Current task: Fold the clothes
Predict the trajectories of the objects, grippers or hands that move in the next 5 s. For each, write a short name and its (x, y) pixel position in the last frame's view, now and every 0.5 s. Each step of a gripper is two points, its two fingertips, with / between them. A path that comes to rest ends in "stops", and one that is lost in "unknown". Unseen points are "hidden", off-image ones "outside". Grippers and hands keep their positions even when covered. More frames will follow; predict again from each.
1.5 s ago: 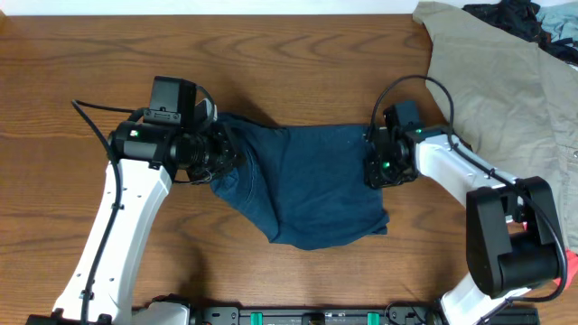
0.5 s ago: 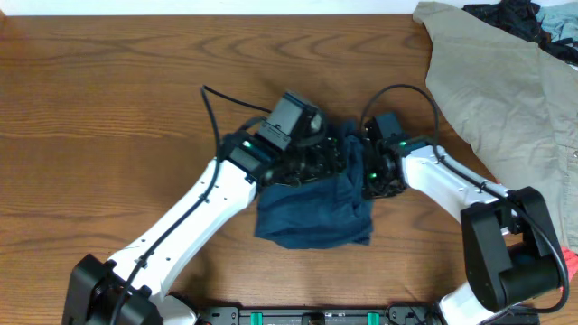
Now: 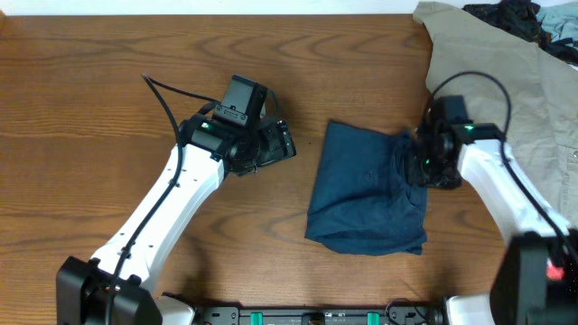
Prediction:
navy blue shorts: (368, 190) (367, 191) (366, 192) (363, 191) (359, 190) (232, 125) (173, 130) (115, 135) (109, 135) (95, 134) (89, 130)
robot's left gripper: (263, 157)/(296, 146) (268, 155)/(303, 144) (307, 157)/(343, 150) (323, 172)/(357, 167) (349, 180)/(350, 180) (201, 116)/(202, 115) (108, 170)/(119, 129) (171, 152)/(199, 124) (188, 152)/(224, 136) (135, 158)/(173, 142) (158, 149)/(197, 135)
robot's right gripper: (405, 177)/(427, 180) (408, 155)/(431, 157) (386, 204)/(408, 206) (393, 224)/(415, 232) (392, 214)/(421, 226) (394, 206)/(427, 218) stops

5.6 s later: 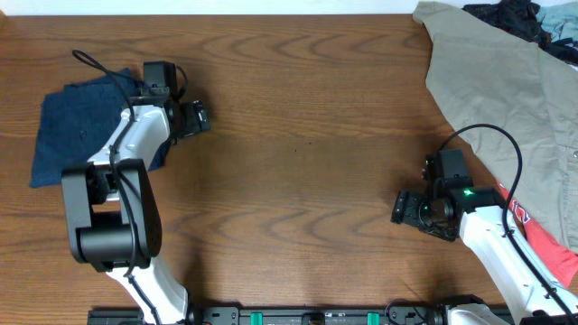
navy blue shorts: (98, 128) (98, 127) (99, 127) (114, 129) (69, 129) (57, 129) (59, 131) stops
robot's left gripper: (159, 130)/(198, 119) (130, 144)/(166, 127) (150, 135)/(186, 120) (179, 130)/(217, 122) (121, 146)/(156, 128) (110, 150)/(144, 129) (97, 123)/(136, 102) (211, 126)/(253, 136) (211, 180)/(254, 193) (173, 179)/(227, 188) (160, 190)/(215, 198)
robot's right gripper: (394, 212)/(428, 224) (395, 216)/(429, 227) (395, 214)/(428, 226) (395, 215)/(429, 227) (395, 216)/(429, 227) (394, 216)/(429, 227) (394, 216)/(429, 226) (379, 197)/(414, 208) (392, 188)/(429, 202) (423, 188)/(468, 198) (429, 190)/(476, 200)

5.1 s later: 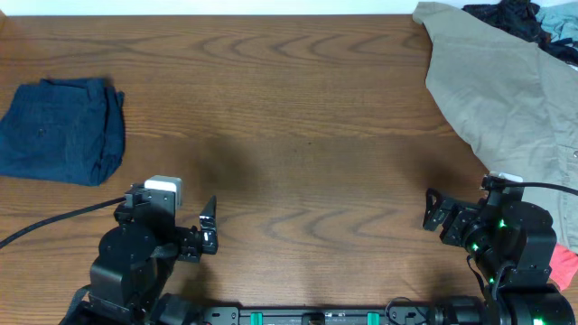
robot's right gripper: (429, 190)/(476, 200) (429, 191)/(476, 201) (430, 188)/(476, 198) (415, 226)/(457, 234) (416, 225)/(459, 231) (434, 200)/(480, 210) (431, 181)/(481, 184) (423, 181)/(474, 179) stops

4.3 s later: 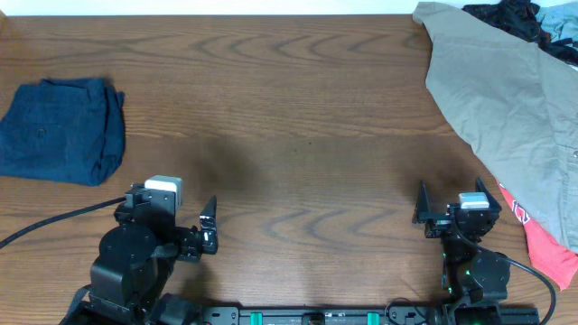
robot's left gripper: (160, 190)/(215, 198) (160, 190)/(215, 198) (152, 193)/(208, 199) (122, 226)/(179, 220) (140, 207)/(188, 197) (158, 175)/(208, 178) (161, 181)/(210, 184) (158, 181)/(207, 184) (166, 179)/(215, 187) stops

